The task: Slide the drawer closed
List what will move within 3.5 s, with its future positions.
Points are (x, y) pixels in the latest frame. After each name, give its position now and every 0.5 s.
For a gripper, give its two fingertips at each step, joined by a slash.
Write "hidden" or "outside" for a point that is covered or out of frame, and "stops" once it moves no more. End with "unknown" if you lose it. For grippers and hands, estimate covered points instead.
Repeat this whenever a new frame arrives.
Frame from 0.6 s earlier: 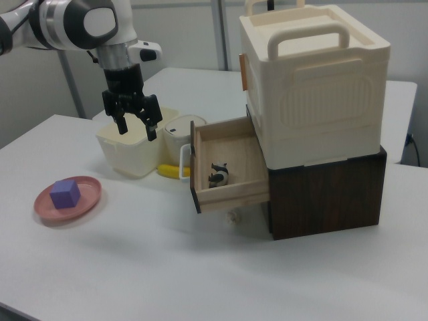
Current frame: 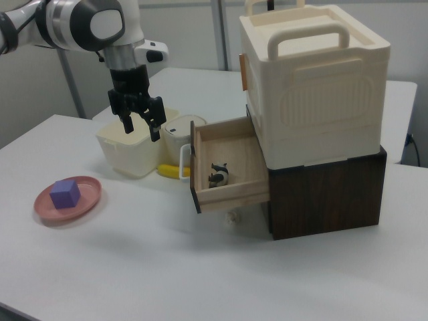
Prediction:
wooden drawer with white handle: (231, 165) (234, 165) (238, 165) (248, 163) (269, 161) (289, 158) (293, 158) (293, 158)
gripper: (156, 139)/(132, 132) (146, 150)/(144, 148) (173, 177)/(173, 177) (199, 171)/(199, 171) (236, 159)/(236, 158) (237, 151)/(234, 145) (178, 143)/(155, 136) (176, 141)/(149, 135)

